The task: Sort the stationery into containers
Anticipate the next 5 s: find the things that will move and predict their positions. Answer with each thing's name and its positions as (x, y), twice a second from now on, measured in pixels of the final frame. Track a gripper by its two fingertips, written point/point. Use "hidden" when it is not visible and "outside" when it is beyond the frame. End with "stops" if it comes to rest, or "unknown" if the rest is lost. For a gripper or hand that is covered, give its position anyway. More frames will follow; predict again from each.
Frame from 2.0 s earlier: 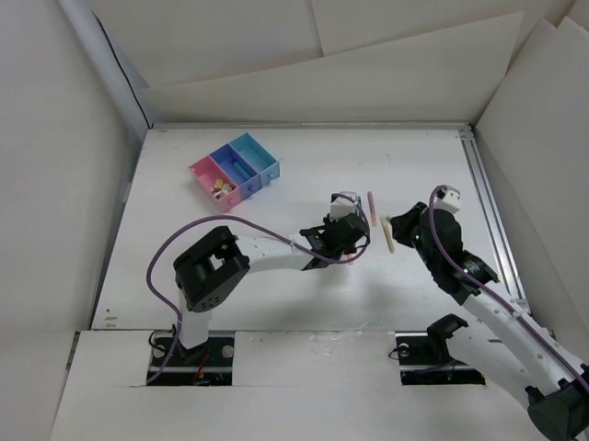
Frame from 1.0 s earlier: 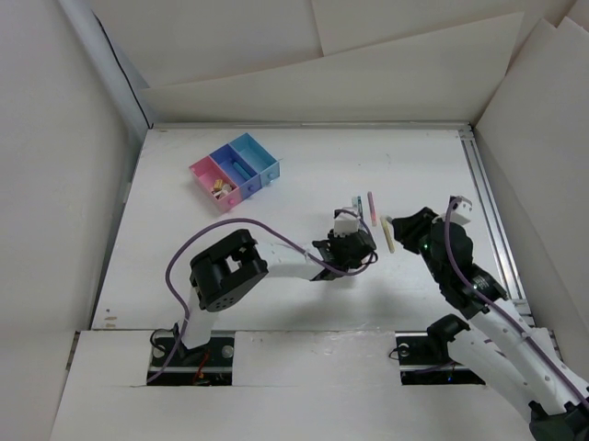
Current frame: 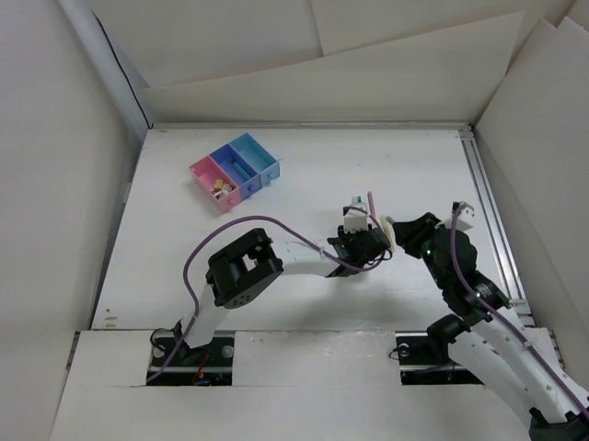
robot's left gripper: (354, 248)/(366, 248) (355, 246)/(361, 246) (344, 246)/(350, 246) (341, 245)/(344, 245) (310, 184)/(314, 182) (259, 141)/(262, 139) (255, 150)/(258, 148) (254, 159)/(259, 155) (258, 152)/(263, 149) (339, 214)/(345, 213) (352, 214)/(361, 213)
robot's right gripper: (395, 223)/(402, 227) (396, 223)/(403, 226) (394, 223)/(402, 227) (394, 223)/(402, 226) (388, 223)/(396, 226) (377, 201)/(377, 201) (377, 201)/(377, 201) (374, 203)/(376, 203) (375, 202)/(375, 202) (382, 202)/(385, 203) (384, 201)/(388, 203)

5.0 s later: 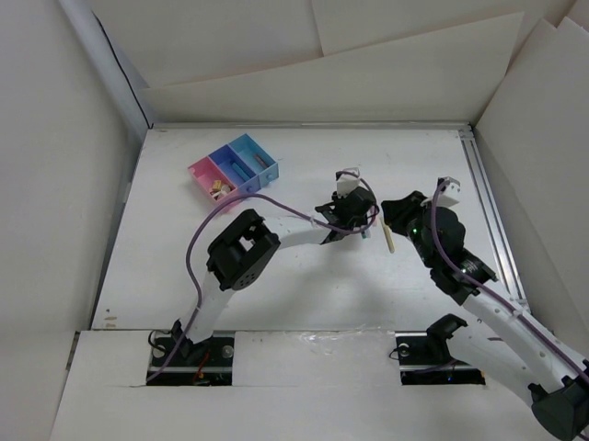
green pen: (358, 218) (358, 218) hidden hidden hidden hidden hidden (253, 164) stops
robot's left gripper: (352, 214)/(361, 213) (352, 217)/(362, 217) (350, 216)/(355, 216) (340, 219)/(343, 219) (325, 202)/(328, 201) (255, 144)/(258, 142) (247, 153)/(250, 150) (257, 148)/(264, 144) (355, 210)/(364, 210) (357, 214)/(366, 214) (358, 214)/(367, 214)
robot's right gripper: (384, 201)/(388, 203) (391, 199)/(396, 201) (391, 200)/(396, 202) (391, 200)/(396, 203) (391, 200)/(397, 202) (389, 201)/(395, 203) (387, 201)/(393, 204) (390, 203)/(390, 203) (398, 201)/(401, 202) (397, 199)/(406, 204) (398, 200)/(407, 204)

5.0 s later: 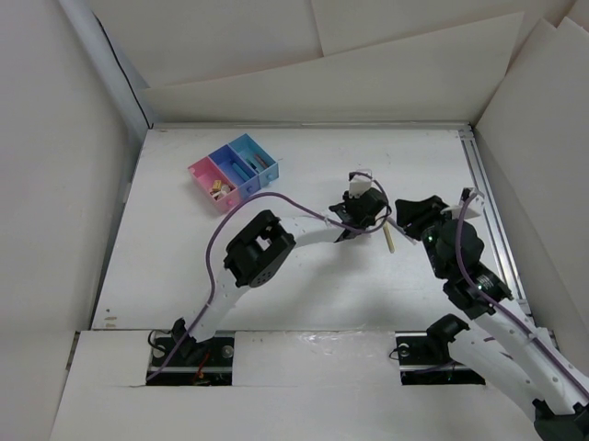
robot's left gripper: (358, 214)/(367, 214) (353, 214)/(358, 214) (333, 215)/(336, 215) (276, 148)/(279, 146) (242, 148)/(244, 146) (241, 151)/(249, 145) (343, 166)/(347, 166) (361, 200)/(371, 201) (366, 200)/(375, 200) (366, 202)/(369, 203) (326, 181)/(330, 181)
robot's right gripper: (398, 200)/(407, 204) (402, 200)/(410, 204) (400, 198)/(414, 206) (395, 199)/(410, 207) (392, 200)/(407, 208) (391, 200)/(406, 208) (408, 203)/(408, 203) (411, 200)/(420, 206) stops

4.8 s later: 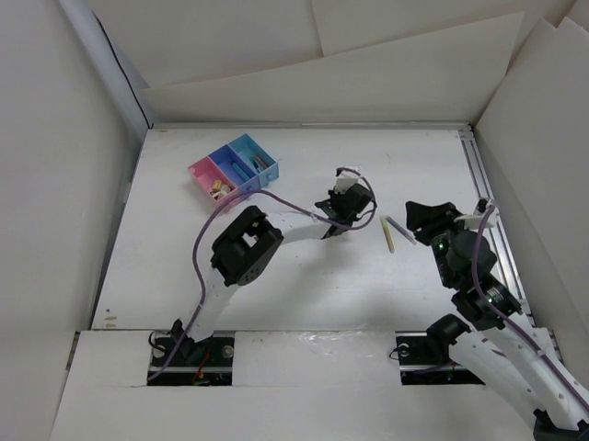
gray-purple pen: (401, 231) (401, 231) (401, 231) (401, 231) (401, 231) hidden hidden (414, 230) hidden hidden hidden
robot's left gripper: (343, 208)/(346, 208) (250, 132)/(252, 131) (244, 153)/(248, 151) (259, 152)/(265, 148) (374, 225)/(385, 227) (389, 230)/(400, 232) (382, 232)/(391, 234) (366, 234)/(370, 235) (305, 168)/(309, 167) (253, 145)/(255, 143) (245, 154)/(258, 145)
robot's right gripper: (408, 201)/(417, 207) (399, 203)/(408, 208) (396, 204)/(406, 209) (404, 205)/(405, 206) (417, 205)/(420, 207) (415, 203)/(424, 209) (412, 203)/(422, 210) (412, 203)/(422, 210) (409, 204)/(418, 210) (405, 204)/(416, 211) (405, 204)/(425, 220)

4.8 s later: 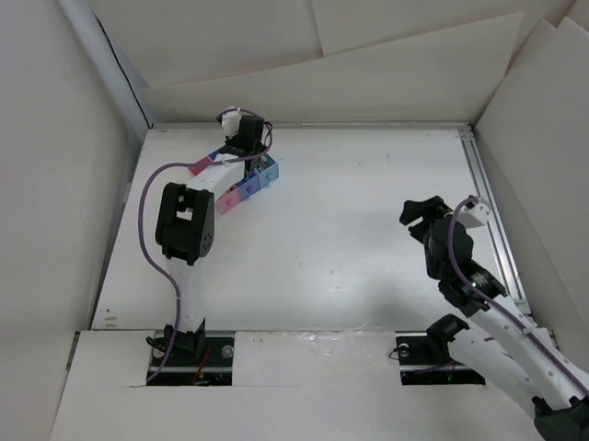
gray-purple pen: hidden hidden (449, 222) (457, 218) (465, 216) (470, 215) (472, 215) hidden hidden hidden hidden
robot's left gripper: (250, 151)/(255, 147) (255, 166)/(269, 157) (331, 205)/(345, 204) (336, 199)/(348, 198) (337, 195)/(349, 194) (338, 195)/(348, 194) (338, 194)/(348, 194) (337, 195)/(348, 195) (337, 194)/(347, 194) (340, 198)/(350, 198) (360, 215)/(371, 216)
robot's right gripper: (407, 201)/(424, 213) (426, 205)/(443, 224) (467, 214)/(475, 228) (454, 214)/(465, 228) (463, 213)/(463, 213) (494, 207)/(494, 207) (491, 224)/(491, 224) (477, 222)/(477, 222) (499, 219)/(499, 219) (495, 215)/(500, 220) (480, 214)/(488, 223)

